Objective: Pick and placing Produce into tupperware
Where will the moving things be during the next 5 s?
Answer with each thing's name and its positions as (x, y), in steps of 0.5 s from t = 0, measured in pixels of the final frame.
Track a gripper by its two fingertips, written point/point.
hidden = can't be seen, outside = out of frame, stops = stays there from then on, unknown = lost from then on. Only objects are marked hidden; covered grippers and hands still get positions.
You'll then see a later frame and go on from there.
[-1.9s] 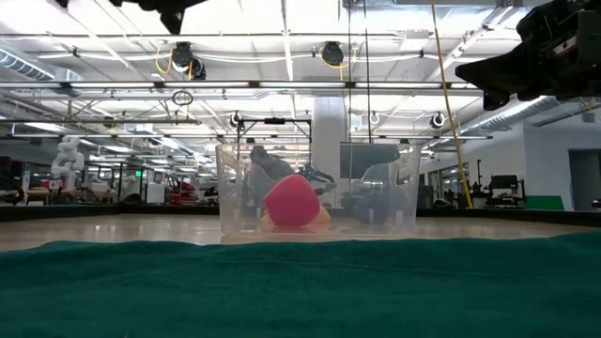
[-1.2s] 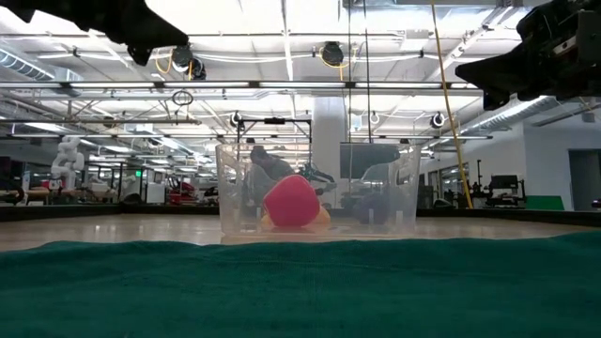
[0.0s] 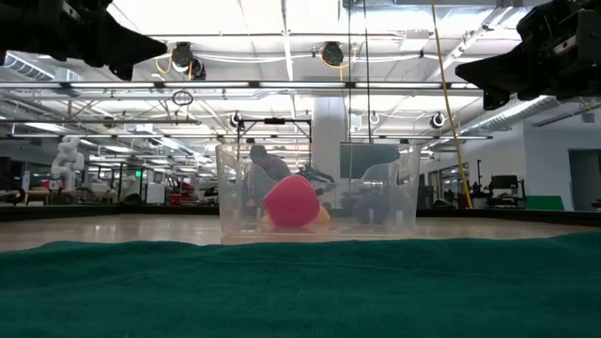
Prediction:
robot's left gripper: (168, 50)/(167, 49) (167, 69)/(166, 68) (164, 69)/(163, 68) (164, 69)/(163, 69) (165, 65)/(165, 64) (170, 65)/(169, 65) stops
robot's right gripper: (455, 79)/(455, 79) (455, 79)/(455, 79) (455, 80)/(455, 80) (443, 79)/(443, 79) (424, 82)/(424, 82) (397, 87)/(397, 87) (379, 99)/(379, 99) (371, 93)/(371, 93) (359, 102)/(359, 102) (345, 106)/(345, 106) (339, 118)/(339, 118)

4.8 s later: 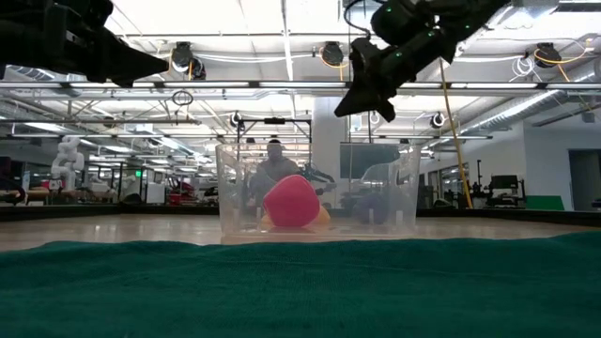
robot's left gripper: (169, 67)/(168, 66) (169, 71)/(168, 71) (169, 72)/(168, 72) (169, 73)/(168, 73) (168, 79)/(167, 79) (168, 81)/(167, 80) (168, 81)/(166, 81) stops
robot's right gripper: (340, 110)/(340, 110) (344, 123)/(344, 123) (355, 130)/(356, 131) (352, 139)/(361, 150) (361, 164)/(375, 177) (363, 173)/(374, 185) (363, 176)/(375, 185) (362, 180)/(376, 186) (365, 197)/(378, 200) (367, 199)/(380, 202) (369, 211)/(381, 212)

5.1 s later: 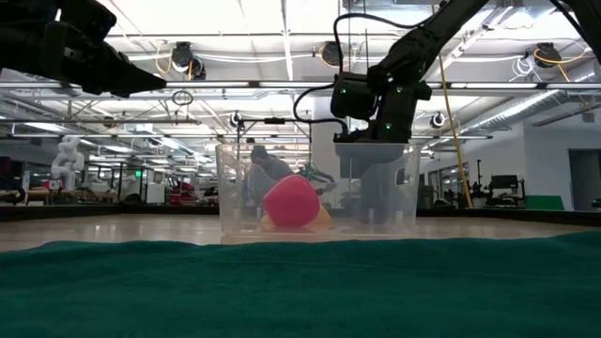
purple toy grapes: (371, 209) (371, 209) (363, 204) (352, 194) (342, 159) (335, 120) (331, 103) (339, 70) (357, 46) (390, 36) (399, 49)
robot's right gripper: (368, 210)/(379, 211) (369, 210)/(378, 211) (365, 207)/(371, 208) (354, 194)/(361, 196) (341, 153)/(346, 158) (330, 117)/(331, 126) (325, 95)/(324, 108) (328, 53)/(325, 68) (350, 35)/(343, 52) (384, 21)/(371, 40) (395, 38)/(380, 55)

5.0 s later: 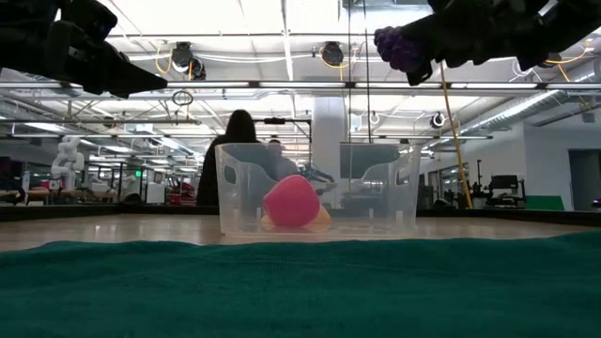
purple toy grapes: (399, 49) (419, 49) (436, 54) (437, 55) (428, 56) (400, 58) (374, 62) (346, 74) (336, 101) (338, 133) (339, 152)
robot's right gripper: (395, 38)/(380, 55) (413, 36)/(397, 53) (431, 45)/(414, 60) (432, 42)/(415, 58) (424, 38)/(409, 56) (394, 46)/(383, 62) (369, 51)/(359, 68) (339, 60)/(331, 77) (324, 97)/(322, 113) (329, 134)/(329, 146) (331, 143)/(328, 154)

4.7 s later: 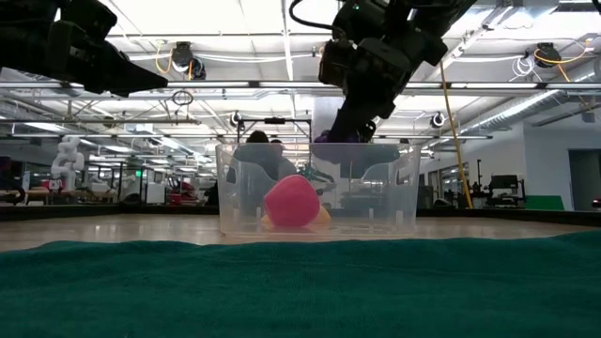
purple toy grapes: (339, 146) (340, 155) (345, 162) (348, 143) (348, 158) (351, 172) (347, 175) (346, 180) (349, 191) (351, 198) (352, 201)
robot's right gripper: (331, 143)/(330, 154) (334, 153)/(331, 163) (343, 162)/(335, 170) (346, 143)/(338, 154) (349, 154)/(338, 167) (350, 168)/(339, 179) (349, 177)/(338, 188) (344, 176)/(333, 186) (348, 203)/(339, 211) stops

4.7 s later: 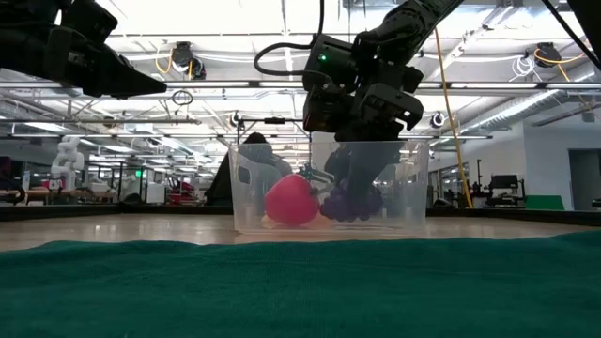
robot's right gripper: (350, 204)/(341, 213) (353, 205)/(343, 213) (353, 206)/(343, 214) (350, 203)/(339, 214) (346, 206)/(335, 214) (345, 200)/(335, 209) (342, 163)/(332, 174) (334, 164)/(332, 167) (334, 160)/(334, 160) (328, 71)/(328, 71) (342, 28)/(342, 28)

